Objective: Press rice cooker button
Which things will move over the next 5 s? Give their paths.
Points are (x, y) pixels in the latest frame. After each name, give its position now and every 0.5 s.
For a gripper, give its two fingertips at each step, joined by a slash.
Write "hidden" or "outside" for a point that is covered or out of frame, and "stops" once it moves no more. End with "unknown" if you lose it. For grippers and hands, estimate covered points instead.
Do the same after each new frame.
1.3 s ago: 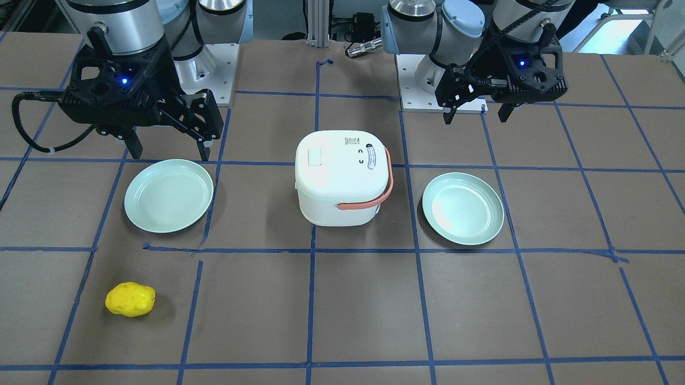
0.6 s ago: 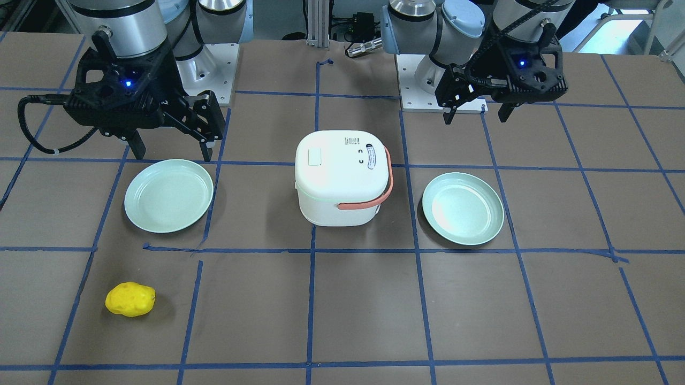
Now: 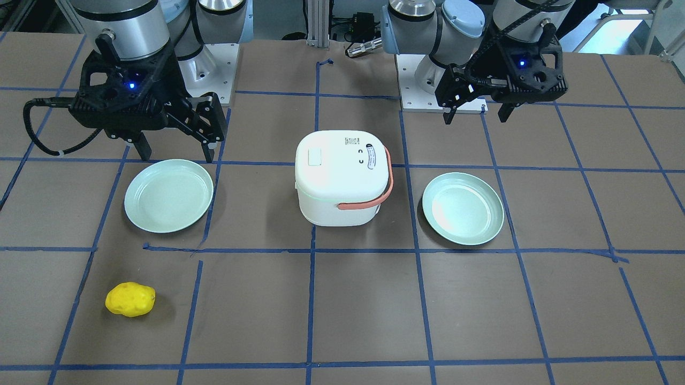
robot's right gripper: (209, 159)/(149, 157) (224, 161)/(198, 161) (267, 151)/(267, 151) (298, 150)/(298, 150) (310, 157)/(310, 157) (309, 161)/(309, 161) (309, 161)/(309, 161) (309, 161)/(308, 161) (309, 162)/(309, 162) (303, 159)/(303, 159) (287, 165)/(254, 163)

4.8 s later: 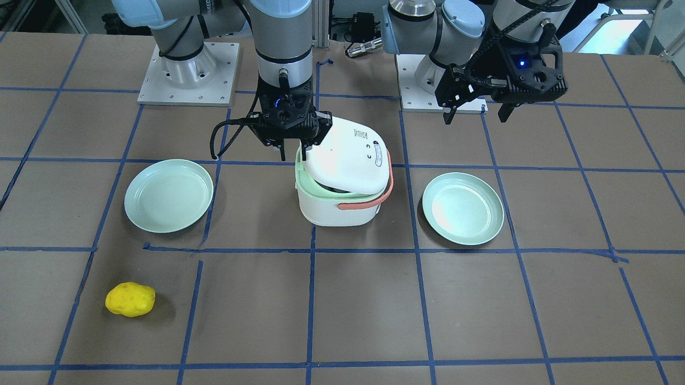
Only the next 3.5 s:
robot's right gripper: (299, 159)/(282, 159) (268, 162)/(214, 159) (217, 159)/(156, 157) (185, 157)/(120, 155) (172, 154)/(107, 152) (176, 150)/(111, 148) stops

